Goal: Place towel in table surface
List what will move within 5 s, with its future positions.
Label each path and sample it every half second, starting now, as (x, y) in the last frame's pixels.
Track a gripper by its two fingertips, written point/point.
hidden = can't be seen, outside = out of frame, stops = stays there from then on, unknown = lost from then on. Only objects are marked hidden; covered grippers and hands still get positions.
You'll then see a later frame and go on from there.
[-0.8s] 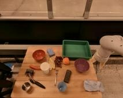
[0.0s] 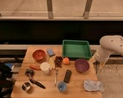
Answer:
light blue towel: (93, 86) (93, 86) (93, 86) (93, 86) (93, 86) (93, 86) (94, 86) (94, 87) (94, 88) (93, 84) (93, 75)
robot's right gripper: (91, 63)/(102, 68) (91, 63)/(102, 68) (91, 63)/(102, 68) (90, 64)/(102, 69) (89, 70)/(101, 75) (89, 76)/(101, 81) (90, 80)/(102, 85) (92, 83)/(101, 88) (96, 85)/(97, 85) (95, 81)/(96, 82) (96, 72)/(97, 72)

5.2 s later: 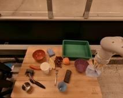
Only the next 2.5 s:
light blue towel: (93, 71) (93, 72) (90, 79) (88, 82) (88, 84) (87, 85)
robot's right gripper: (97, 68)/(98, 68) (97, 67)/(98, 67) (93, 75)/(94, 75) (89, 80)/(92, 82) (86, 79)/(96, 84) (86, 79)/(96, 84)

